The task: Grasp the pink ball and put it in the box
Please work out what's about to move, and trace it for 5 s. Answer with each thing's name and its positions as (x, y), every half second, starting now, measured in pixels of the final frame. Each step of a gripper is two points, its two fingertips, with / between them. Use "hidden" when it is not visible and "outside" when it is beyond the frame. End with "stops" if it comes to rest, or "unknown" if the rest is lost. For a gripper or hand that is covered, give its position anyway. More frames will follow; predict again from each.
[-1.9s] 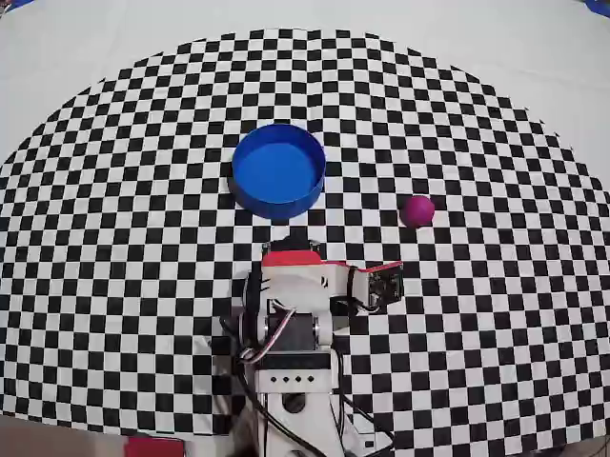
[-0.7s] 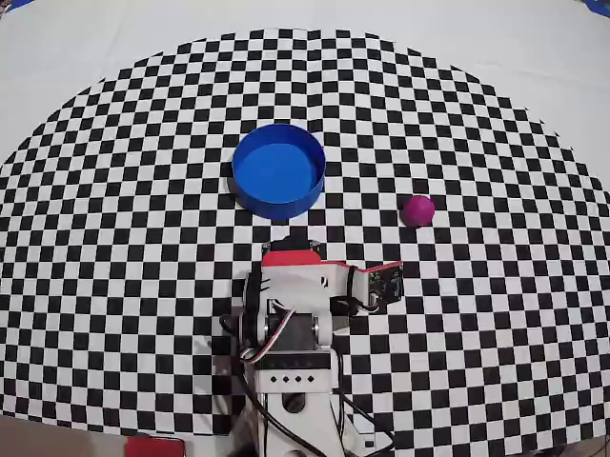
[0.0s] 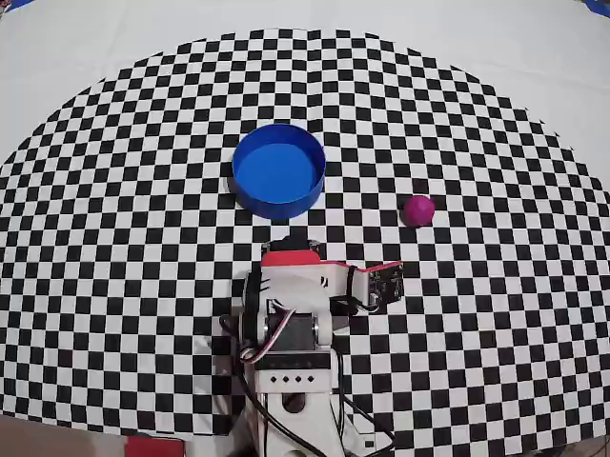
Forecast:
gripper: (298, 216)/(298, 216) (298, 216)/(298, 216) (298, 216)/(298, 216) (298, 216)/(298, 216) (298, 216)/(298, 216) (298, 216)/(298, 216) (298, 216)/(298, 216) (297, 200)/(297, 200) (296, 124)/(296, 124) (301, 119)/(301, 119) (304, 120)/(304, 120)

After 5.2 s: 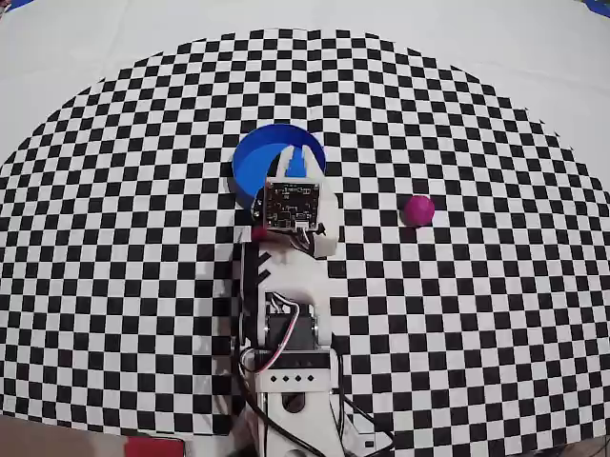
gripper: (304, 119)/(302, 119) (304, 117)/(256, 119) (324, 119)/(276, 118) (362, 126)/(315, 119) (394, 135)/(348, 122) (423, 146)/(379, 129) (450, 161)/(407, 139) (457, 169)/(417, 147) (456, 174)/(416, 153) (456, 185)/(418, 163) (458, 183)/(421, 161)

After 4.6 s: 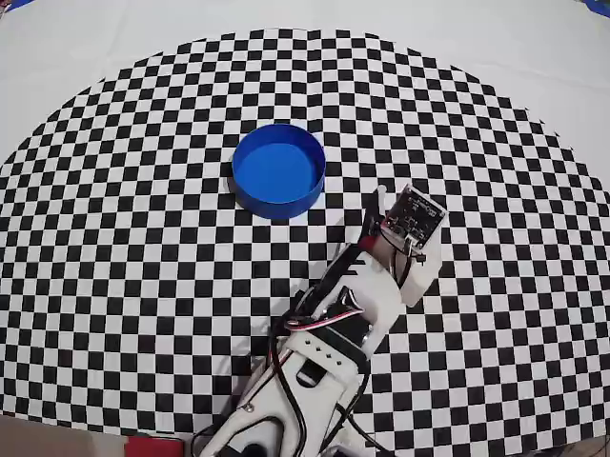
gripper: (456, 184)/(418, 163) (458, 184)/(421, 163) (465, 185)/(429, 163) (467, 188)/(432, 166) (468, 188)/(434, 167) (468, 188)/(435, 167) (472, 182)/(440, 162) (472, 183)/(440, 163) (467, 193)/(435, 173) (469, 189)/(438, 170) (470, 188)/(440, 169)

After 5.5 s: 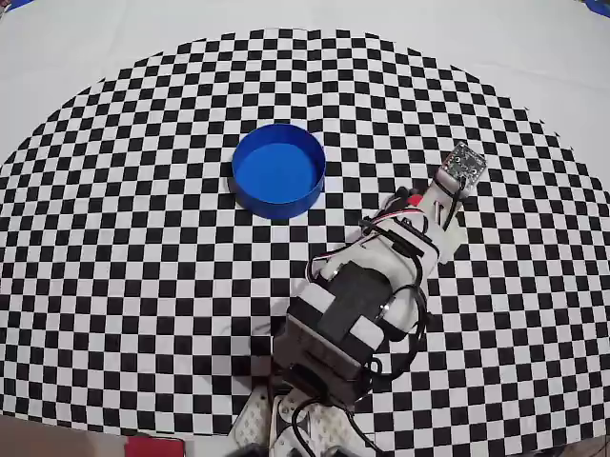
gripper: (471, 187)/(441, 169) (471, 186)/(441, 168) (468, 191)/(438, 173) (468, 190)/(438, 171) (465, 188)/(435, 170) (465, 188)/(452, 180) (473, 173)/(460, 165) (478, 162)/(464, 154) (473, 152)/(458, 144) (440, 135)/(425, 129) (413, 122)/(397, 117)

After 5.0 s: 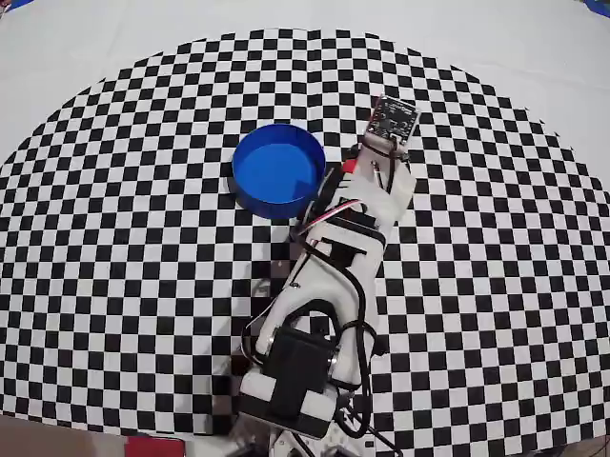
gripper: (413, 122)/(397, 117) (379, 104)/(362, 101) (354, 90)/(336, 88) (314, 86)/(296, 86) (302, 92)/(284, 92) (300, 103)/(283, 104) (294, 116)/(277, 116) (296, 109)/(279, 110) (296, 106)/(279, 106) (296, 110)/(279, 111) (296, 111)/(280, 112)

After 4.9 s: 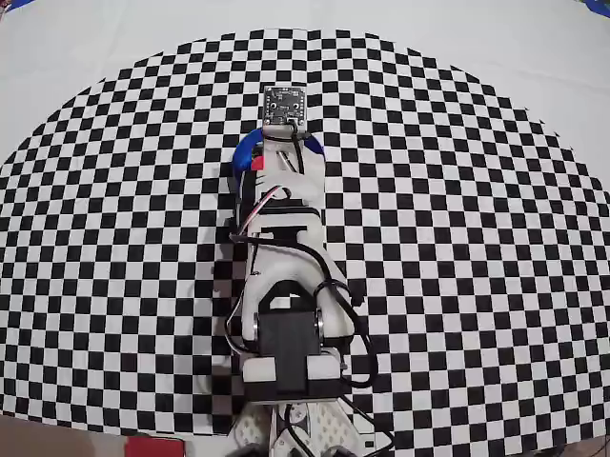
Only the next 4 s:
gripper: (296, 111)/(280, 112) (296, 111)/(280, 112) (295, 108)/(252, 110) (294, 59)/(272, 47) (301, 107)/(301, 107) (308, 168)/(308, 168) (306, 203)/(306, 203) stops

